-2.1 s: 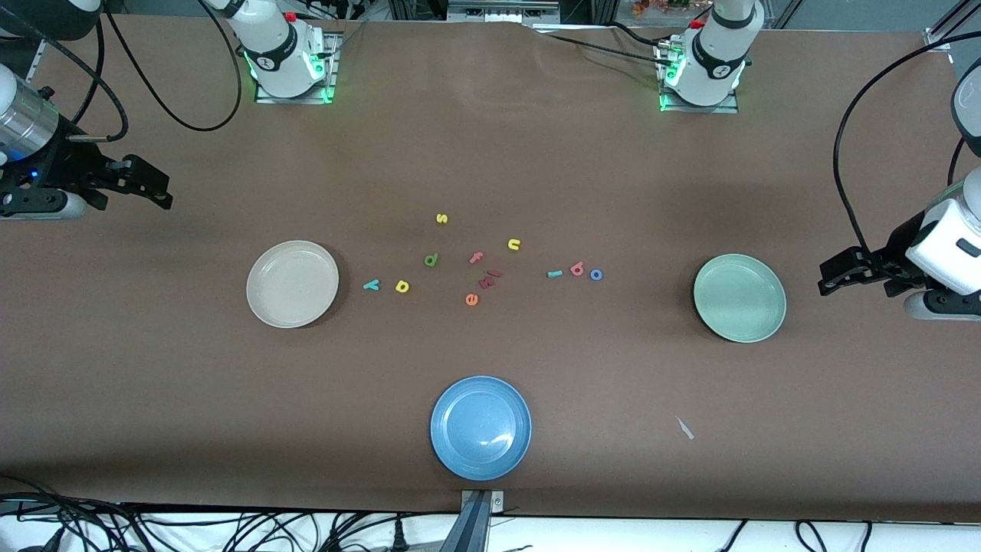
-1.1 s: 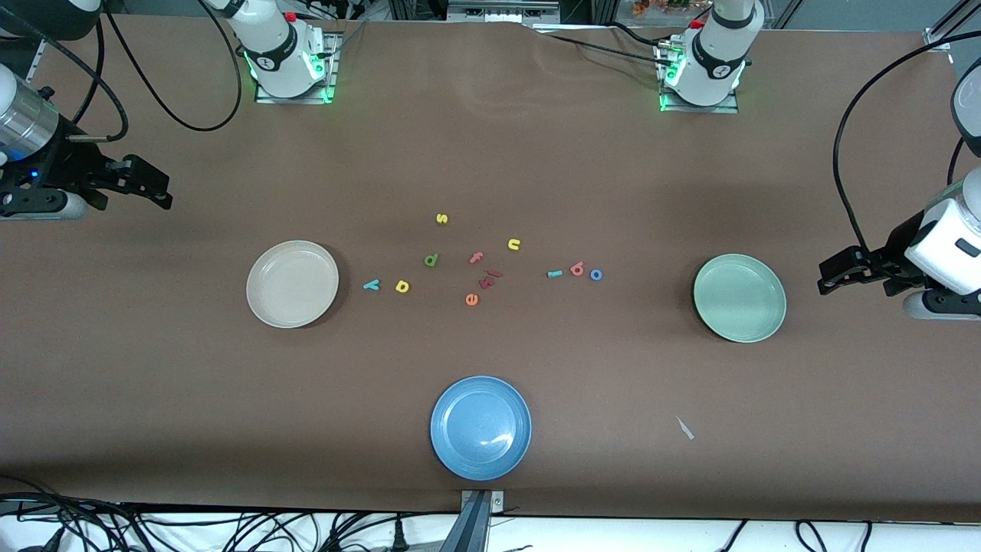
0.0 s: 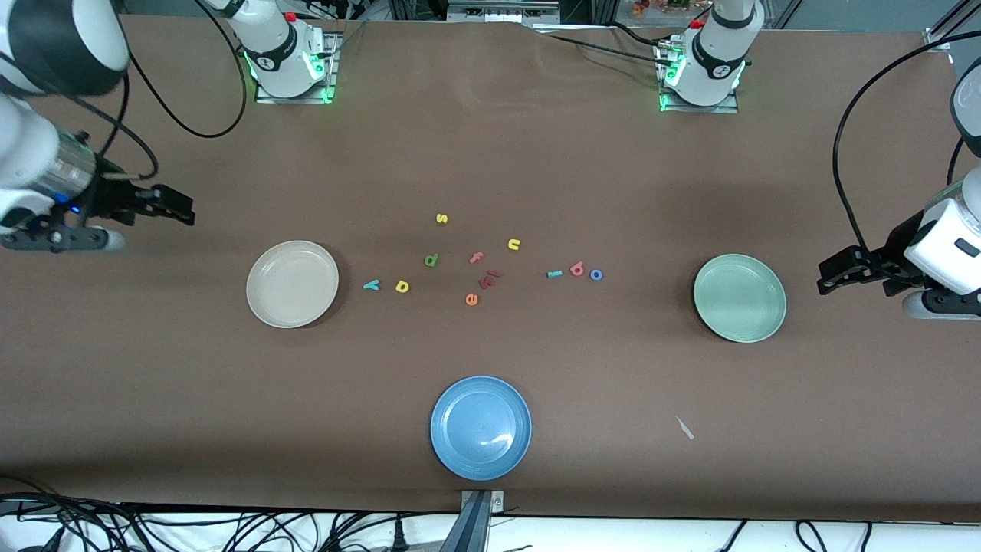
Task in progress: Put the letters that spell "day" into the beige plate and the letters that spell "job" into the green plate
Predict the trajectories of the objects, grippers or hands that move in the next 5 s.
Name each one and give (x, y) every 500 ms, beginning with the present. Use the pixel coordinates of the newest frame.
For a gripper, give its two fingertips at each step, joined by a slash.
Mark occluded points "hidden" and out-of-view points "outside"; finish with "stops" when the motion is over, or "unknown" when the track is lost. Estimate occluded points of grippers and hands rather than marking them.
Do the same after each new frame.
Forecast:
robot's left gripper: (822, 288)/(884, 289) (822, 288)/(884, 289) (792, 283)/(850, 286) (713, 268)/(764, 268) (629, 277)/(670, 263) (584, 278)/(612, 255) (589, 289)/(611, 267) (591, 287)/(608, 268) (588, 285)/(604, 268) (587, 280)/(596, 271) (609, 274)/(617, 267)
robot's right gripper: (133, 218)/(188, 218) (228, 246)/(277, 250) (335, 276)/(373, 294) (387, 266)/(414, 295) (393, 276)/(410, 300) (396, 278)/(410, 298) (399, 281)/(409, 296) (394, 295)/(401, 305) (319, 294)/(329, 303) (298, 269)/(308, 277) (293, 258)/(312, 274)

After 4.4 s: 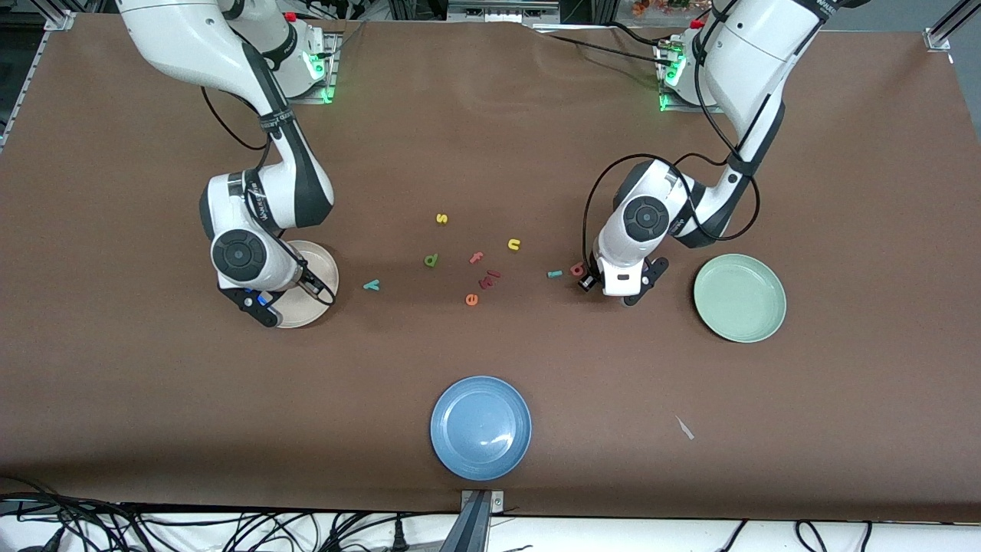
robot's left gripper: (587, 281)/(597, 271) (599, 275)/(607, 268) (704, 282)/(715, 277) (757, 298)/(768, 295) (730, 306)/(760, 296) (627, 284)/(657, 256) (583, 278)/(600, 248) (579, 287)/(592, 256) (566, 284)/(576, 254) (566, 283)/(575, 258) (568, 283)/(575, 264)
robot's right gripper: (297, 271)/(307, 279) (295, 260)/(310, 272) (330, 249)/(361, 276) (409, 240)/(440, 263) (418, 257)/(439, 274) (420, 257)/(438, 272) (424, 261)/(433, 269) (344, 261)/(355, 268) (279, 260)/(290, 265) (266, 257)/(297, 272) (320, 249)/(350, 275)

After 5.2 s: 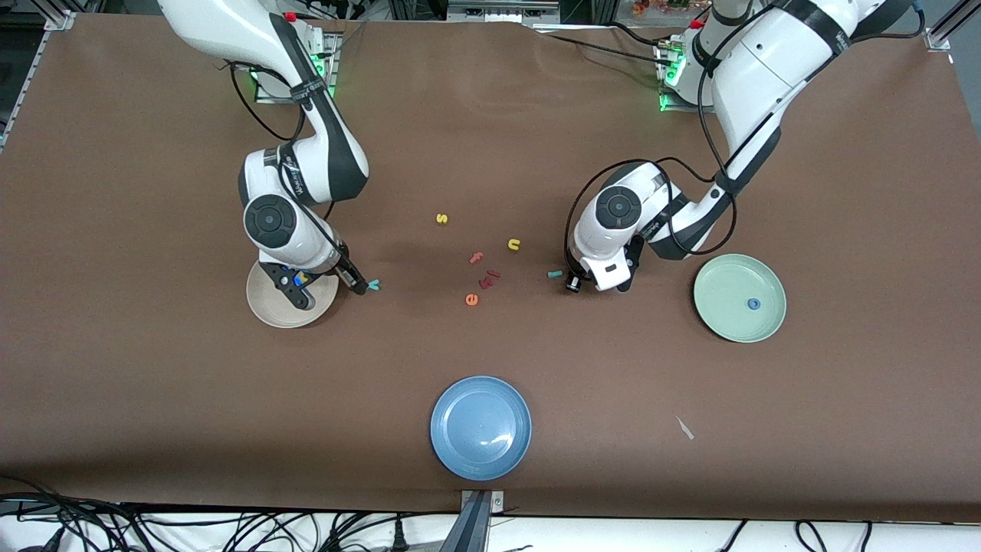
teal letter y: (371, 285) (371, 285) hidden hidden hidden hidden hidden hidden hidden (288, 281) (288, 281)
robot's left gripper: (569, 282)/(575, 266) (572, 280)/(575, 271) (610, 283)/(615, 274) (715, 299)/(723, 291) (734, 302)/(749, 290) (657, 296)/(686, 268) (570, 271)/(591, 238) (555, 279)/(567, 244) (548, 292)/(557, 259) (551, 292)/(557, 262) (552, 286)/(553, 279)
robot's right gripper: (335, 253)/(359, 281) (354, 268)/(372, 295) (359, 270)/(375, 293) (362, 276)/(377, 297) (371, 284)/(376, 292) (348, 281)/(355, 288) (288, 277)/(297, 284) (264, 277)/(290, 294) (236, 286)/(279, 299) (171, 257)/(226, 260) (168, 251)/(225, 248)

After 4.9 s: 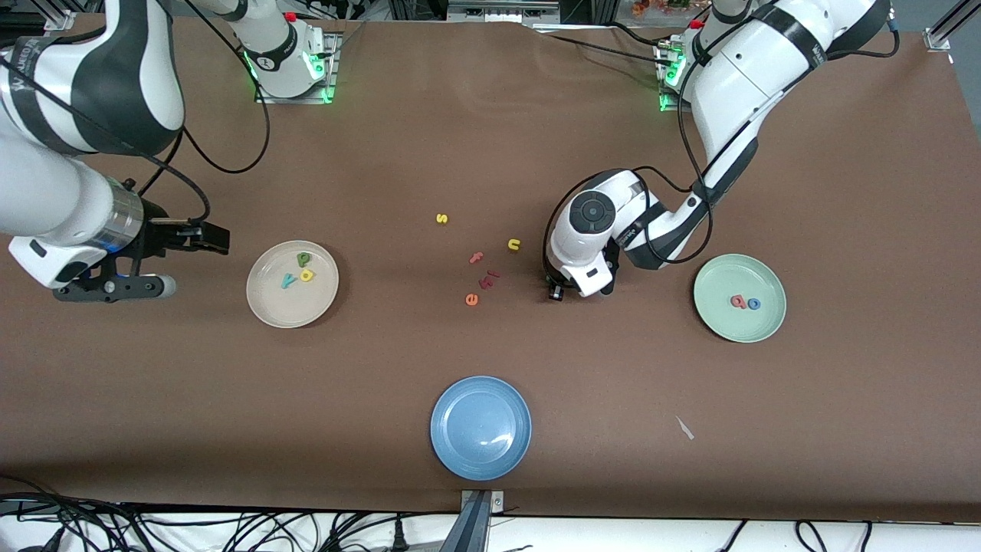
robot's left gripper: (551, 288)/(553, 277) (577, 280)/(578, 277) (671, 289)/(673, 287) (732, 297)/(735, 295) (734, 325)/(761, 308) (772, 321)/(823, 307) (765, 302)/(820, 298) (787, 299)/(843, 299) (787, 283)/(843, 290) (790, 278)/(847, 289) (800, 277)/(858, 291)
robot's right gripper: (166, 250)/(223, 248) (119, 243)/(178, 241) (119, 224)/(177, 220) (108, 208)/(167, 205) stops

